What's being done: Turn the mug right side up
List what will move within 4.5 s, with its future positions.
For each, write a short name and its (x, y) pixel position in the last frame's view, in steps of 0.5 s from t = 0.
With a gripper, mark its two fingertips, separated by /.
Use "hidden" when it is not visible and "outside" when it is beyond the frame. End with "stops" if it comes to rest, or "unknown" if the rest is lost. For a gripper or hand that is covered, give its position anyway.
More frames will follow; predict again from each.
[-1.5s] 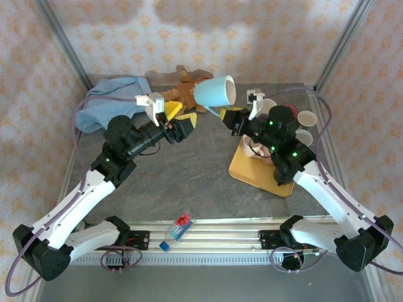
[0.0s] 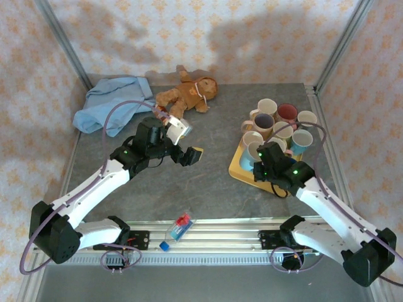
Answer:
robot's left gripper: (186, 134)/(202, 150) (186, 138)/(201, 153) (185, 138)/(201, 153) (179, 137)/(196, 151) (157, 133)/(179, 141) (118, 136)/(142, 133) (119, 143)/(141, 140) stops
robot's right gripper: (259, 169)/(261, 169) (257, 172)/(259, 172) (253, 171)/(259, 170) (253, 169)/(263, 169) (249, 143)/(269, 144) (271, 115)/(295, 121) (270, 117)/(293, 120) (268, 131)/(290, 133) (269, 133)/(291, 134) (269, 135)/(290, 137)

